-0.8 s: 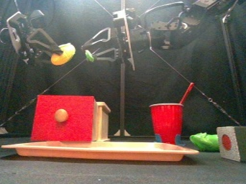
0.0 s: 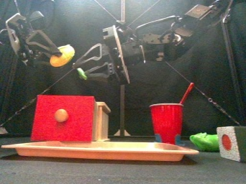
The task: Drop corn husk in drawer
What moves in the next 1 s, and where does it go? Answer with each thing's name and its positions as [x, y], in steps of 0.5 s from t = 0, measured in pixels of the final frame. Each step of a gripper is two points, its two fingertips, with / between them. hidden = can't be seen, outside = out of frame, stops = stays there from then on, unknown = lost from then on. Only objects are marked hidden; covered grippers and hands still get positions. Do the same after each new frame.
small green corn husk: [82, 74] [80, 81] [80, 81]
right gripper: [73, 67]/[82, 75] [71, 73]/[80, 81] [70, 73]/[80, 81]

